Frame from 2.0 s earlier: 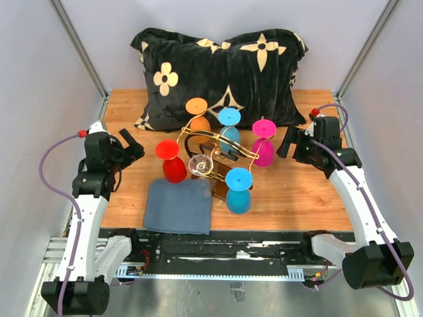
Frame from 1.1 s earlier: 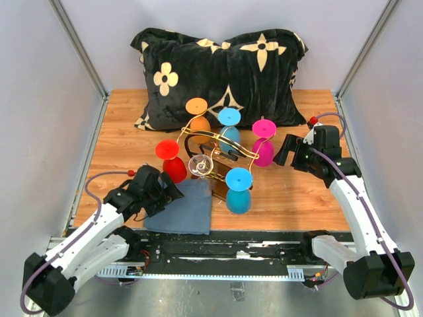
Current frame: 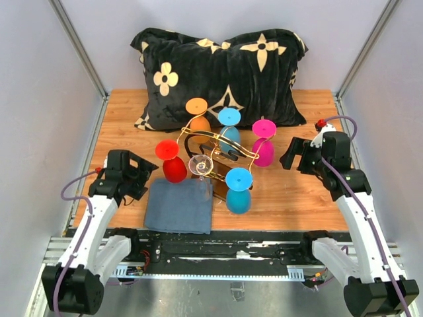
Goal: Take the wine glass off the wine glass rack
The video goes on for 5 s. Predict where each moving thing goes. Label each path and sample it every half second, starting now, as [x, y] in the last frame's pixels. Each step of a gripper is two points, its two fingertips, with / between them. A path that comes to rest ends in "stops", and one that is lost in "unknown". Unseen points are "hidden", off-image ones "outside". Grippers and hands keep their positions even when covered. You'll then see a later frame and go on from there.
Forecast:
blue folded cloth: [179, 206] [179, 206] [179, 206] [180, 206] [182, 205] [171, 200] [149, 193] [137, 190] [132, 187] [116, 176] [106, 165]
robot's left gripper: [147, 188]/[157, 167] [167, 213]/[179, 195] [176, 210]/[189, 192] [175, 214]/[186, 197] [177, 219]/[184, 200] [154, 206]/[158, 185] [120, 190]/[122, 169] [123, 164]/[130, 145] [144, 195]/[153, 176] [120, 178]/[127, 158] [106, 156]/[117, 140]

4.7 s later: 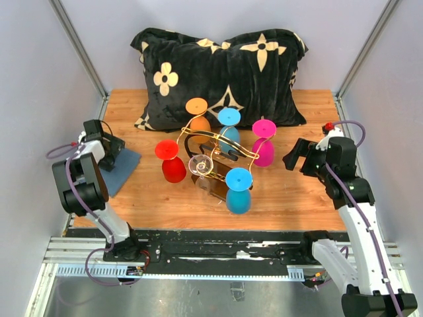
blue folded cloth: [109, 169] [104, 162] [102, 159] stops
pink wine glass: [264, 143] [264, 143] [264, 143] [264, 143] [264, 144] [264, 144] [264, 144] [263, 144] [263, 144] [265, 140] [267, 135]
robot's left gripper: [112, 166]/[121, 148] [105, 153]/[117, 138] [118, 114]/[133, 101] [130, 130]/[145, 121] [132, 140]/[146, 131] [133, 143]/[147, 134] [133, 144]/[147, 135] [133, 145]/[147, 135] [134, 147]/[148, 138] stops
robot's right gripper: [285, 158]/[308, 162] [285, 158]/[308, 163] [277, 153]/[290, 156] [280, 132]/[289, 135] [277, 125]/[283, 127] [273, 123]/[278, 125] [272, 119]/[276, 121] [272, 120]/[276, 121] [270, 123]/[274, 124] [270, 124]/[272, 125] [270, 122]/[270, 122]

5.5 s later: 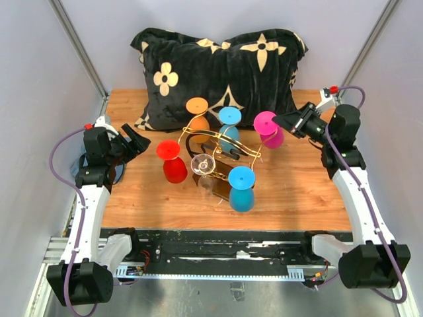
pink wine glass: [269, 130] [276, 136] [274, 137] [309, 120] [339, 127] [350, 137] [351, 137] [348, 139] [342, 139] stops
robot's left gripper: [134, 150]/[149, 140] [134, 150]/[149, 140] [136, 152]/[150, 142] [136, 152]/[151, 142] [138, 153]/[153, 144] [140, 157]/[154, 148] [141, 159]/[155, 151] [141, 161]/[156, 152] stops
robot's right gripper: [274, 118]/[274, 118] [281, 125]/[281, 125] [271, 123]/[271, 124] [304, 103]/[304, 103] [324, 115]/[324, 115] [325, 136]/[326, 135] [329, 145]/[329, 144] [326, 147]/[331, 143] [319, 146]/[326, 140] [298, 129]/[318, 123] [275, 94]/[287, 94]

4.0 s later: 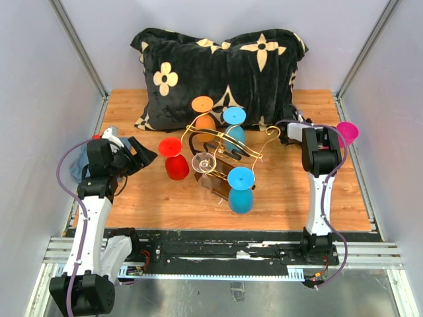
robot's right gripper: [318, 146]/[326, 140] [297, 126]/[318, 121] [272, 96]/[284, 95] [244, 125]/[253, 112] [238, 125]/[245, 110] [229, 127]/[234, 112] [228, 121]/[233, 107] [227, 117]/[231, 105] [230, 110]/[230, 109] [232, 108]/[232, 107] [231, 113]/[231, 112]

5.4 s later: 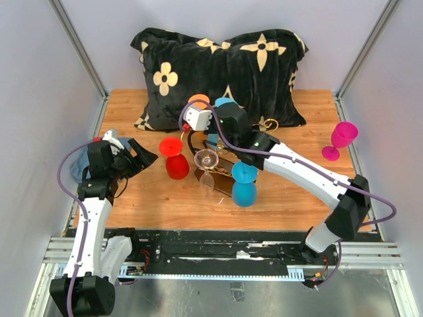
blue wine glass: [221, 123] [231, 108] [265, 102] [296, 110] [295, 127] [297, 132] [294, 133] [296, 132] [297, 132] [298, 132] [302, 136]
robot's right gripper: [220, 107]/[220, 106] [232, 88]/[232, 88] [301, 73]/[302, 73] [320, 117]/[320, 118] [318, 142]/[318, 142] [313, 150]/[313, 150] [304, 152]/[304, 153] [303, 152]/[303, 153] [305, 149]/[305, 151] [305, 150]/[305, 152] [308, 153]/[307, 155]

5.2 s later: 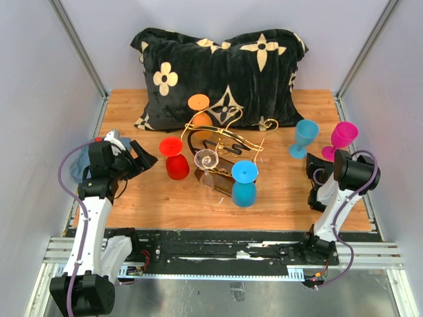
blue wine glass: [244, 184] [244, 184] [244, 184] [244, 184] [244, 184] [246, 183] [247, 181] [249, 178] [251, 182] [261, 178] [260, 164]
robot's left gripper: [141, 167]/[156, 158] [141, 167]/[156, 159] [140, 167]/[156, 158] [137, 163]/[153, 154] [138, 163]/[154, 155] [138, 160]/[154, 151] [138, 158]/[153, 148] [138, 158]/[153, 148] [139, 156]/[154, 147] [145, 153]/[158, 145] [153, 151]/[161, 145]
robot's right gripper: [309, 155]/[309, 157] [316, 164]/[317, 167] [322, 107]/[328, 109] [238, 152]/[244, 144] [230, 168]/[234, 159] [232, 175]/[236, 166] [239, 171]/[239, 169] [242, 162]/[242, 161] [244, 170]/[244, 169] [256, 164]/[257, 164] [254, 151]/[254, 150]

